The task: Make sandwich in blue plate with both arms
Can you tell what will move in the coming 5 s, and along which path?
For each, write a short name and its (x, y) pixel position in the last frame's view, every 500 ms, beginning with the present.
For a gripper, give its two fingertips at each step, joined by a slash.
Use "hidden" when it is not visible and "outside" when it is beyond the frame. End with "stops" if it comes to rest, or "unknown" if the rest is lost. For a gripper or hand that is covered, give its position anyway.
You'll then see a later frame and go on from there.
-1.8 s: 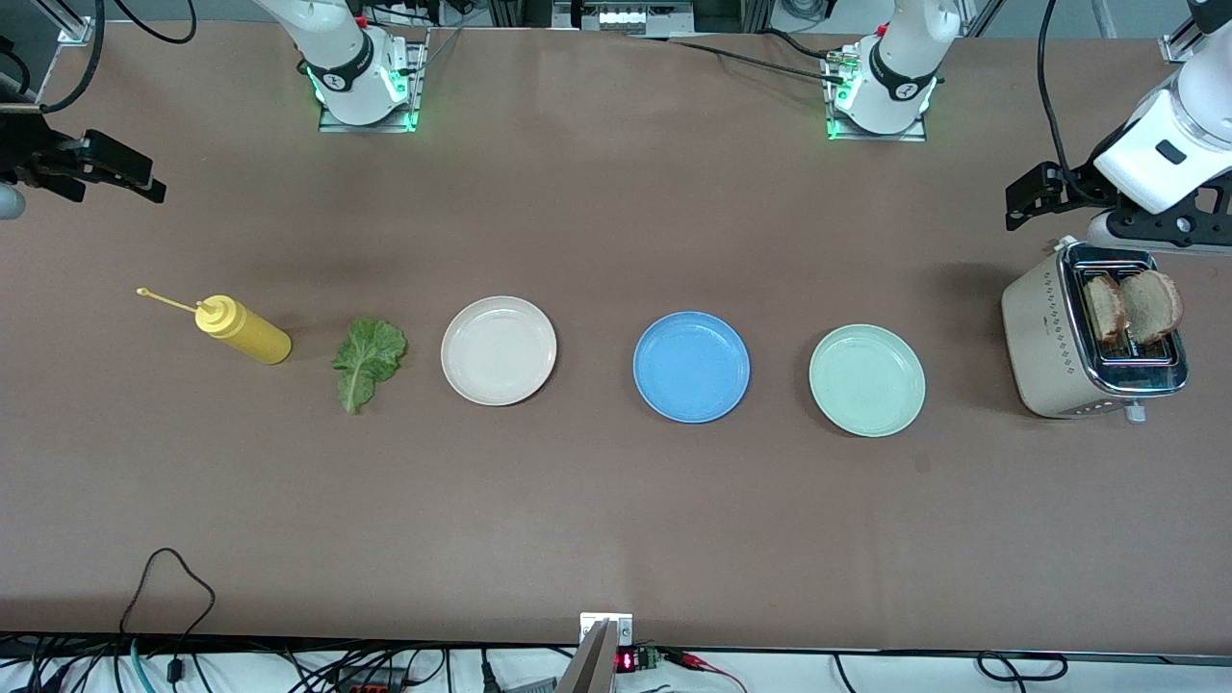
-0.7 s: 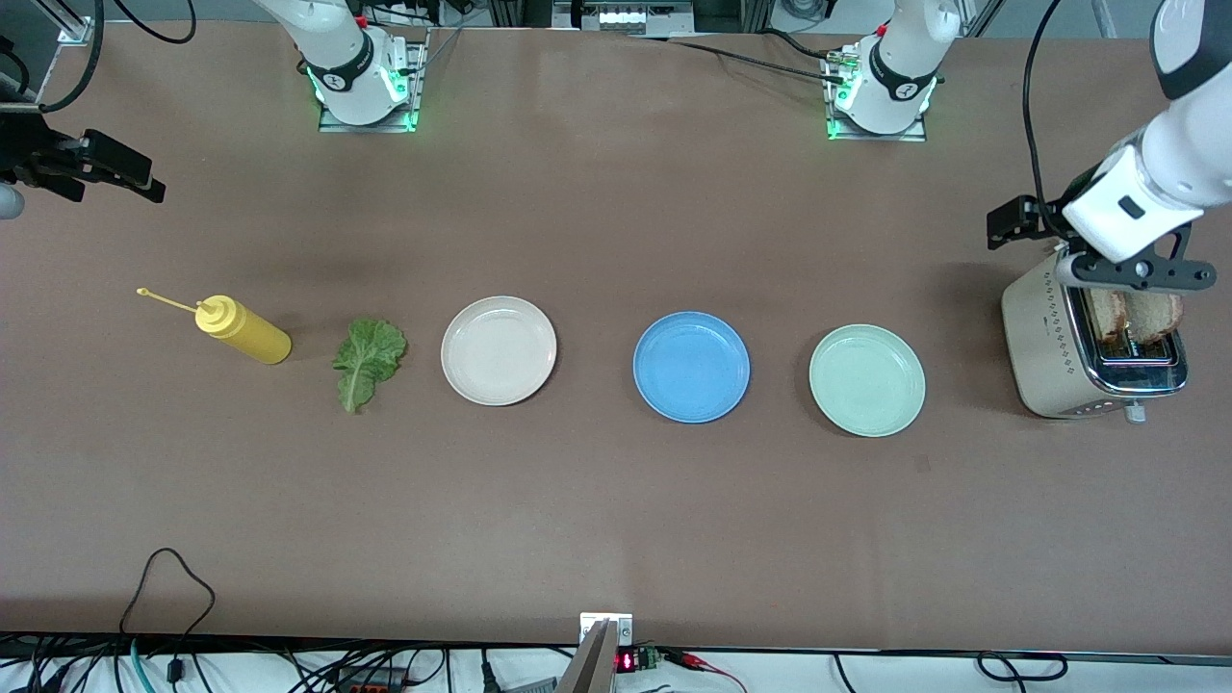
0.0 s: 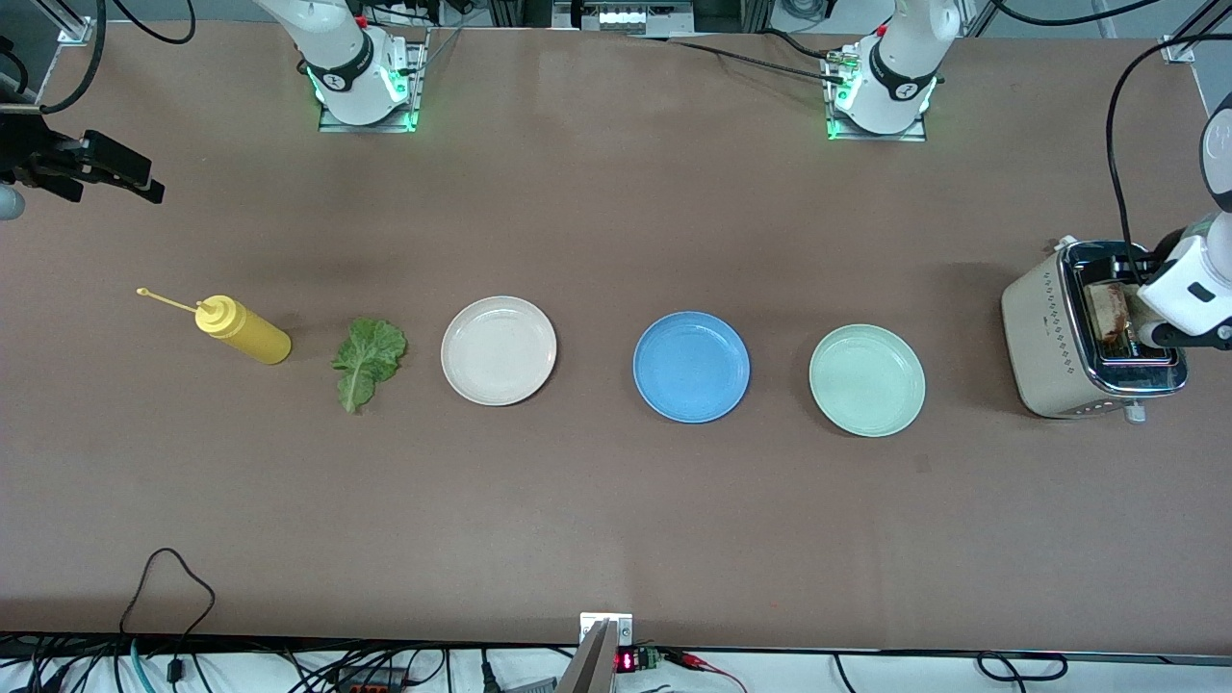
bread slice: (1105, 310) (1105, 310) (1105, 310) (1105, 310) (1111, 311) (1131, 282) (1078, 259) (921, 285) (800, 315) (752, 333) (705, 351)
robot's left gripper: (1096, 277)/(1177, 272) (1096, 299)/(1172, 299) (1088, 305)/(1153, 304) (1099, 307)/(1136, 307) (1116, 308)/(1122, 308) (1158, 274)/(1164, 274) (1117, 240)/(1123, 240) (953, 265)/(957, 267) (760, 326)/(764, 327) (703, 342)/(705, 343) (707, 355)/(709, 356)
robot's right gripper: (83, 195)/(158, 196) (80, 195)/(154, 197) (82, 197)/(157, 199) (83, 198)/(157, 200) (83, 198)/(157, 200) (83, 198)/(157, 200) (83, 198)/(158, 200) (83, 198)/(157, 200) (83, 199)/(157, 200) (104, 217)/(175, 219) (204, 272)/(265, 271)

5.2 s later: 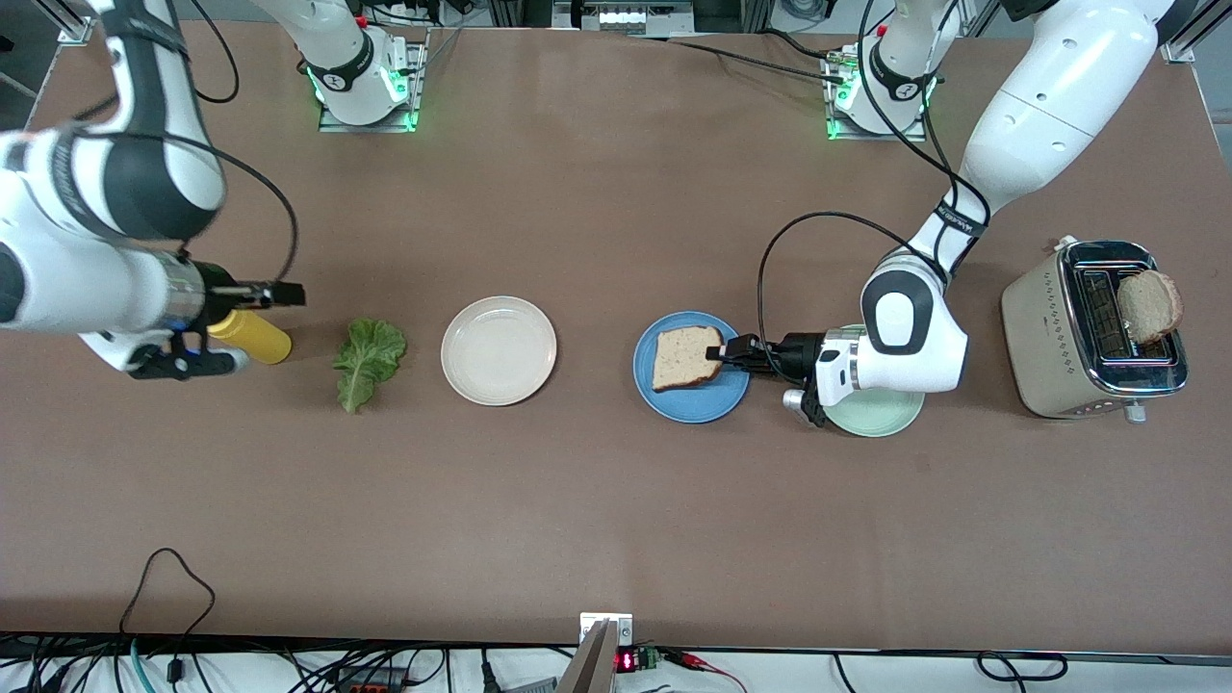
green lettuce leaf: (368, 360) (368, 360) (368, 360) (368, 360) (368, 359) (375, 349) (432, 310) (557, 279) (623, 312) (689, 344) (698, 362)
robot's left gripper: (708, 355)/(711, 358) (723, 347)/(742, 366) (763, 331)/(792, 363) (820, 322)/(854, 356) (862, 319)/(900, 354) (927, 293)/(979, 327) (968, 265)/(1034, 293) (1025, 229)/(1103, 256) (1031, 253)/(1110, 260) (1022, 242)/(1098, 248) (1015, 238)/(1094, 245)
robot's right gripper: (238, 303)/(299, 299) (298, 375)/(353, 373) (319, 396)/(370, 394) (324, 394)/(361, 393) (336, 396)/(348, 396) (348, 397)/(350, 397) (421, 358)/(424, 356) (576, 309)/(578, 306) (668, 331)/(669, 328) (702, 358)/(704, 356) (698, 377)/(713, 352)

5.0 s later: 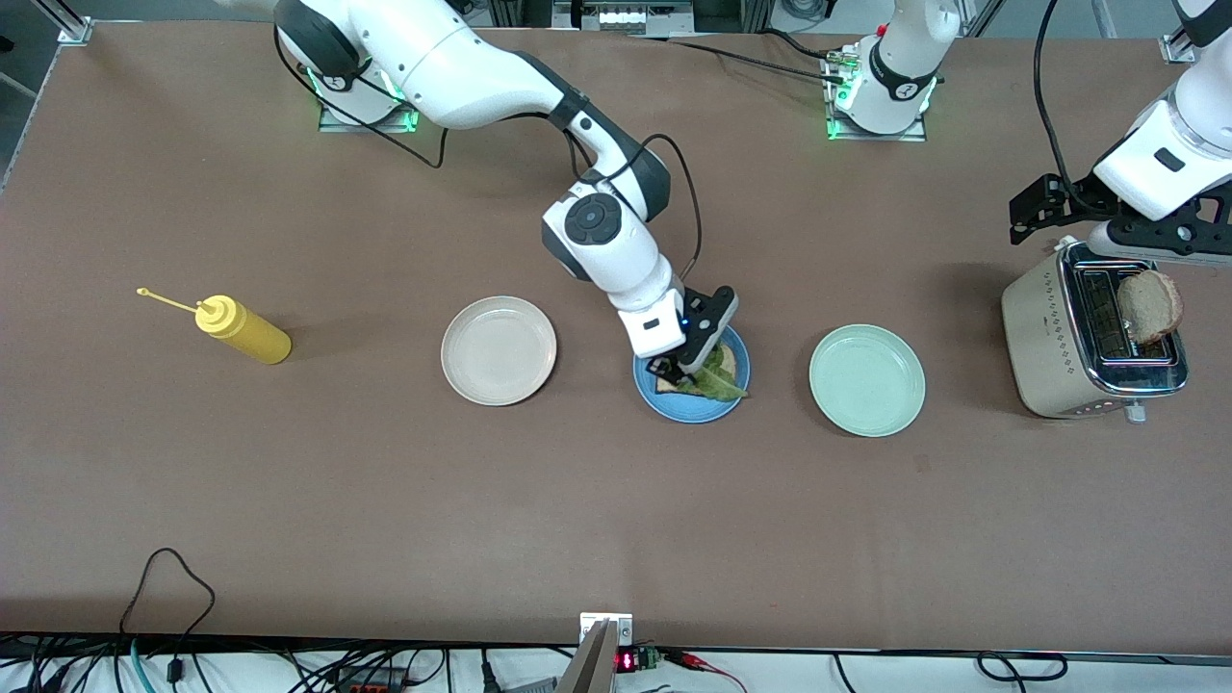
robot's right gripper: (693, 380)/(710, 352) (544, 418)/(585, 375) (398, 413)/(443, 371) (312, 390)/(344, 335) (246, 348)/(260, 285) (193, 322)/(207, 263) (184, 333)/(203, 279) (153, 333)/(176, 280) (167, 330)/(187, 279) (204, 344)/(220, 294) (229, 354)/(242, 303)

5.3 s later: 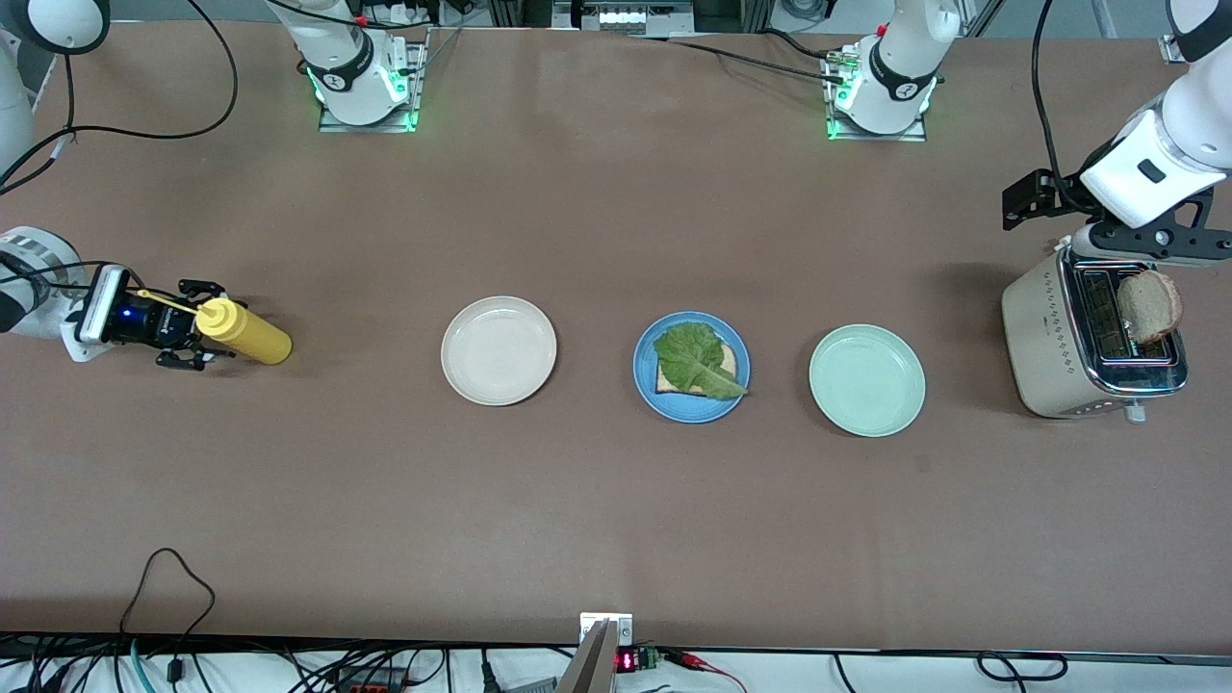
yellow mustard bottle: (243, 329) (247, 342) (284, 366) (354, 383) (423, 376) (486, 358) (547, 342) (580, 342) (589, 350) (540, 357) (467, 351)
robot's right gripper: (233, 352)/(245, 307) (241, 351)/(248, 320) (282, 384)/(285, 350) (356, 407)/(357, 371) (451, 403)/(452, 367) (519, 376)/(522, 342) (566, 363)/(570, 332) (605, 358)/(604, 333) (611, 369)/(608, 347) (572, 386)/(573, 358) (494, 366)/(497, 333)

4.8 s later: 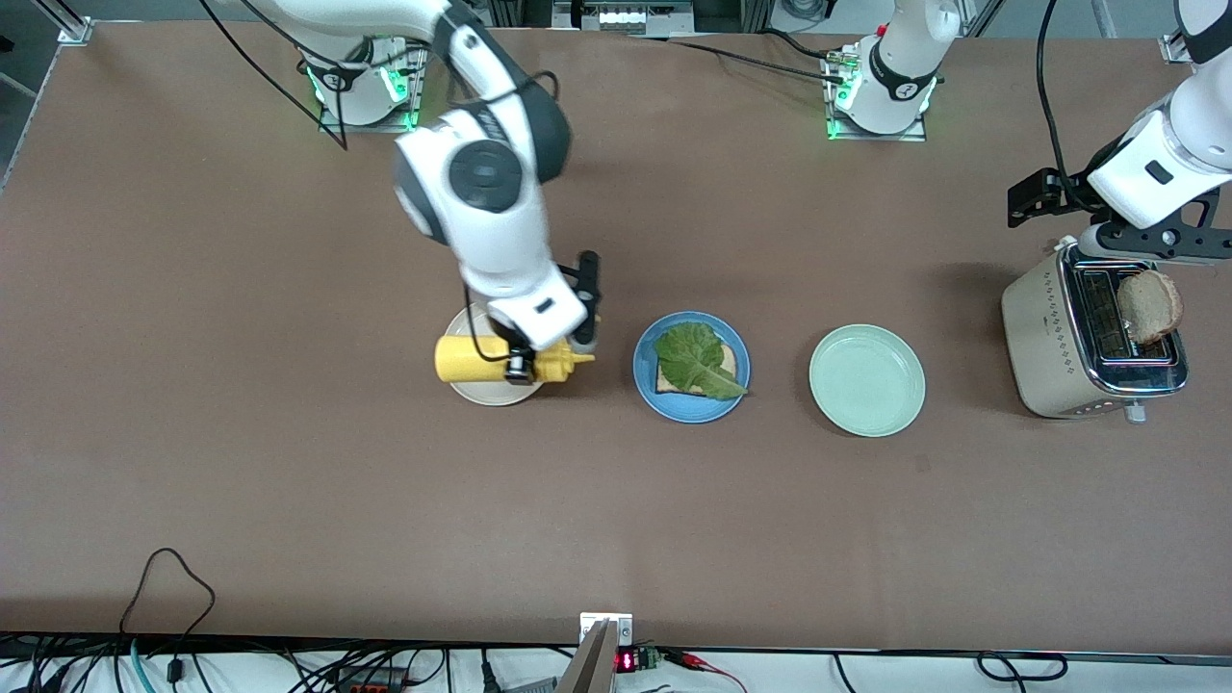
bread slice: (1149, 306) (1149, 306) (1149, 306) (1149, 306) (1149, 306) (1149, 306) (1146, 303) (1114, 293) (1071, 280) (965, 283) (786, 319)
yellow mustard bottle: (502, 360) (431, 343) (368, 330) (356, 333) stops
robot's left gripper: (1013, 221)/(1088, 226) (1017, 223)/(1092, 227) (1068, 271)/(1139, 267) (1155, 290)/(1226, 285) (1148, 296)/(1203, 301) (1143, 305)/(1173, 309) (1149, 304)/(1156, 305) (1190, 274)/(1196, 275) (1183, 257)/(1189, 260) (976, 275)/(982, 278) (791, 324)/(796, 326)
robot's right gripper: (529, 380)/(532, 349) (448, 362)/(450, 328) (378, 347)/(379, 313) (356, 344)/(358, 314) (363, 346)/(366, 318) (360, 347)/(363, 318) (342, 364)/(349, 314) (302, 356)/(310, 305) (231, 356)/(238, 302) (146, 343)/(162, 281) (127, 311)/(169, 251)

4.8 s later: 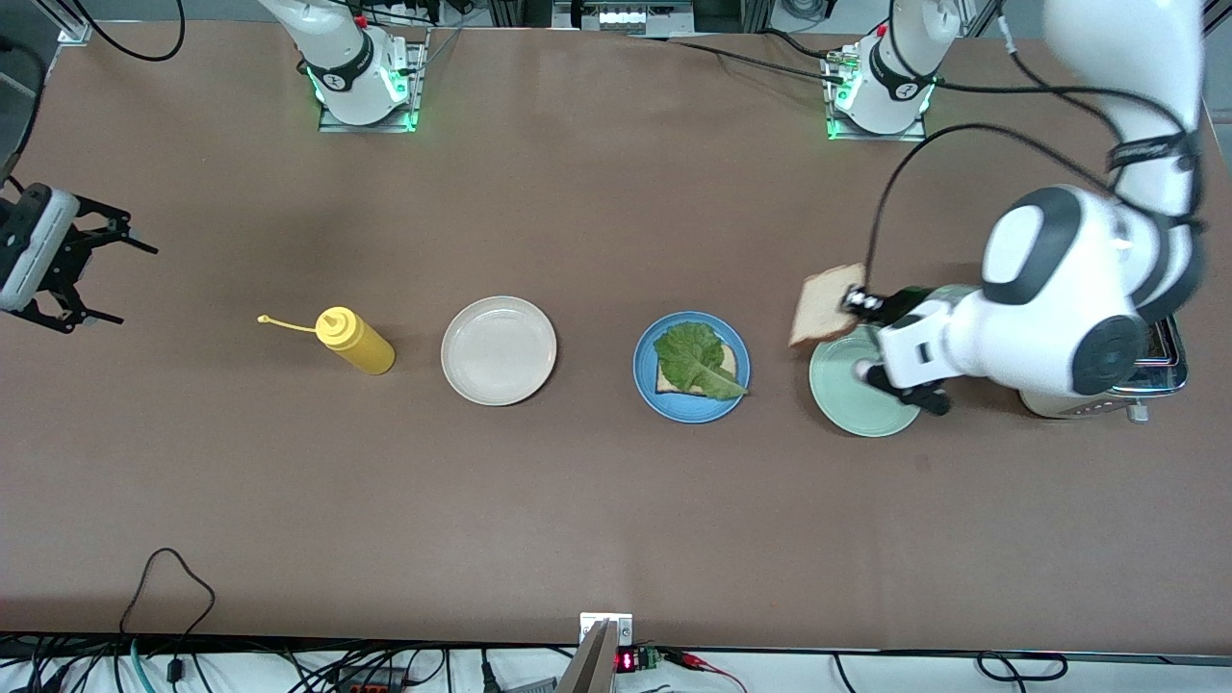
bread slice: (828, 304) (707, 346) (688, 345) (690, 347) (692, 352) stops
robot's left gripper: (846, 302)/(851, 304) (721, 345)/(725, 346) (705, 342)/(708, 343) (711, 344)/(713, 346) (710, 347)/(719, 354) (739, 334)/(763, 359) (785, 324)/(822, 351) (838, 313)/(890, 333) (905, 288)/(973, 307) (1017, 256)/(1101, 266) (1023, 237)/(1104, 244)
robot's right gripper: (120, 319)/(152, 255) (139, 288)/(199, 243) (156, 224)/(231, 222) (149, 216)/(225, 223) (122, 219)/(198, 222) (119, 214)/(197, 216) (100, 204)/(178, 208) stops

